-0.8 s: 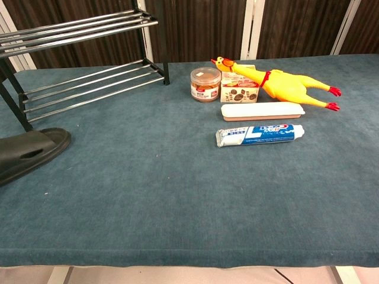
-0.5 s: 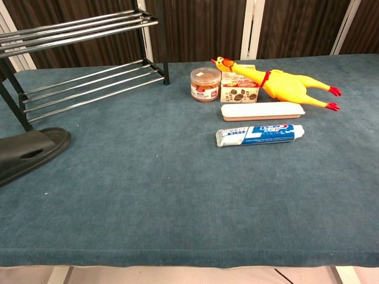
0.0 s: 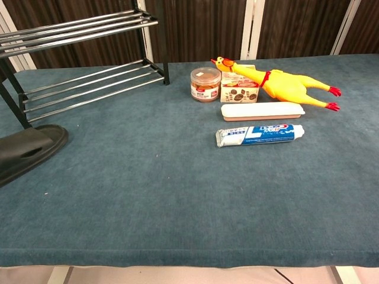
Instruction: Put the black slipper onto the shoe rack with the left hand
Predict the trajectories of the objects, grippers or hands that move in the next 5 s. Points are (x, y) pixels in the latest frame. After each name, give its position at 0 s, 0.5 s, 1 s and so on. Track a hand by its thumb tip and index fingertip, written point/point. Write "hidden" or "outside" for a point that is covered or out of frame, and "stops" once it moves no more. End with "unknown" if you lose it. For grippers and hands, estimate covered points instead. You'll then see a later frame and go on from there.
black slipper: (18, 154) (37, 132) (75, 120) (100, 98) (88, 82) (68, 78) (76, 76) (86, 80) (90, 84) stops
left five-fingered robot hand: outside (17, 158)/(24, 116) (55, 148)/(57, 113) (90, 119)/(84, 91) (85, 99)/(75, 74) (71, 90)/(60, 67) (79, 88)/(66, 66) (88, 79)/(73, 65) (96, 72)/(81, 64) (101, 80)/(93, 65) (89, 93)/(86, 69)

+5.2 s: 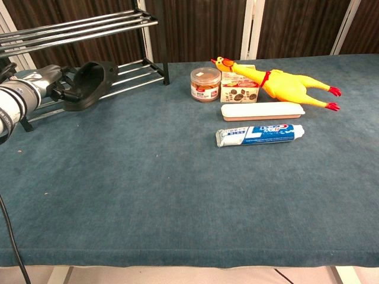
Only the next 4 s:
black slipper: (90, 85) (91, 85) (95, 83) (94, 80) (93, 80) (92, 79) (88, 76) stops
left five-fingered robot hand: (79, 98)/(78, 72) (84, 107)/(84, 78) (105, 108)/(102, 75) (119, 107)/(119, 74) (131, 112)/(134, 86) (119, 108)/(120, 83) (116, 103)/(115, 76) (120, 106)/(122, 76) (116, 117)/(123, 80)

